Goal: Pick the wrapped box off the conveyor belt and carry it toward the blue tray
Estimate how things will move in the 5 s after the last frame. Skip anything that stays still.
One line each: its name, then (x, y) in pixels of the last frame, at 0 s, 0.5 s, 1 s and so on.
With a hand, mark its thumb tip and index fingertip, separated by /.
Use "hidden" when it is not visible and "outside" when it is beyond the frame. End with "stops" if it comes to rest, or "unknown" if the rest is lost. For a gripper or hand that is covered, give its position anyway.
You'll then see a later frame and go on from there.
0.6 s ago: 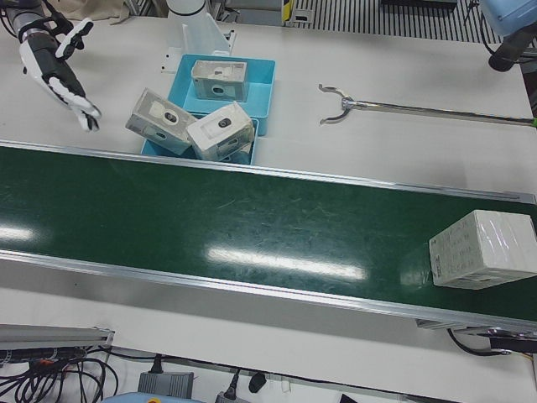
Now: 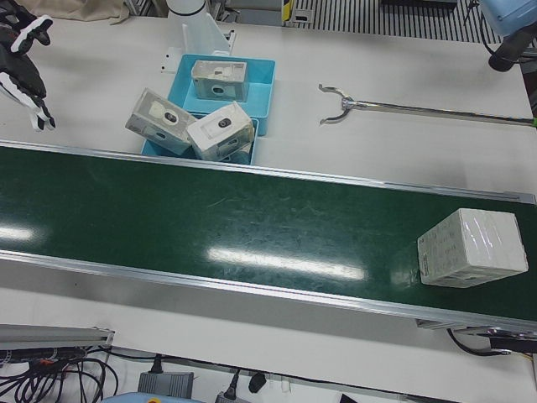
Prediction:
white plastic-wrapped box: (472, 249) (455, 246) (438, 244) (421, 242) (404, 240) (383, 237) (360, 234) (343, 232) (327, 230) (309, 228) (285, 226)
metal reacher tool with green handle: (441, 113) (442, 114) (444, 115) (427, 114) (388, 112) (406, 103) (434, 94) (388, 107) (329, 126) (478, 95) (523, 127)
small white printed box: (162, 122) (162, 122) (162, 122) (162, 122) (162, 122) (162, 121) (163, 121) (163, 121) (179, 117) (343, 75) (488, 156)
left black and white robot hand: (50, 19)/(54, 125) (37, 12)/(43, 117) (23, 5)/(31, 109) (18, 2)/(27, 107) (23, 5)/(30, 113) (23, 5)/(29, 115) (21, 4)/(27, 116) (21, 5)/(26, 117) (22, 6)/(27, 118) (19, 4)/(24, 116) (12, 6)/(12, 118)
human hand on the right: outside outside outside outside (514, 100)/(507, 123) outside outside outside (436, 132)/(434, 154) outside outside

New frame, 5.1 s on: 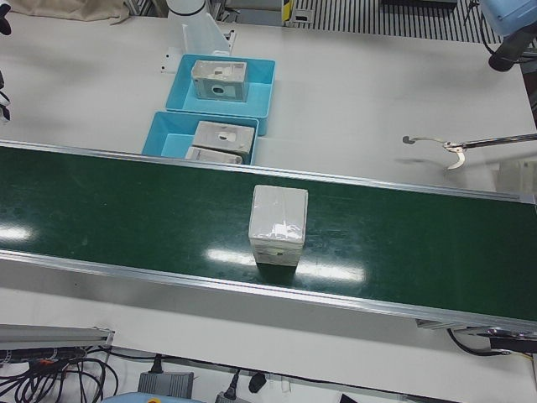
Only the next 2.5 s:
white plastic-wrapped box: (279, 225) (262, 223) (244, 221) (226, 219) (209, 217) (199, 216)
metal reacher tool with green handle: (533, 138) (453, 122) (425, 110) (469, 102) (513, 94) (535, 90)
small white printed box: (223, 144) (223, 144) (262, 147) (357, 152) (451, 158) (502, 161)
left black and white robot hand: (9, 7)/(9, 118) (9, 7)/(12, 120) (10, 6)/(16, 120) (11, 5)/(20, 119) (12, 3)/(23, 117) (13, 3)/(25, 117)

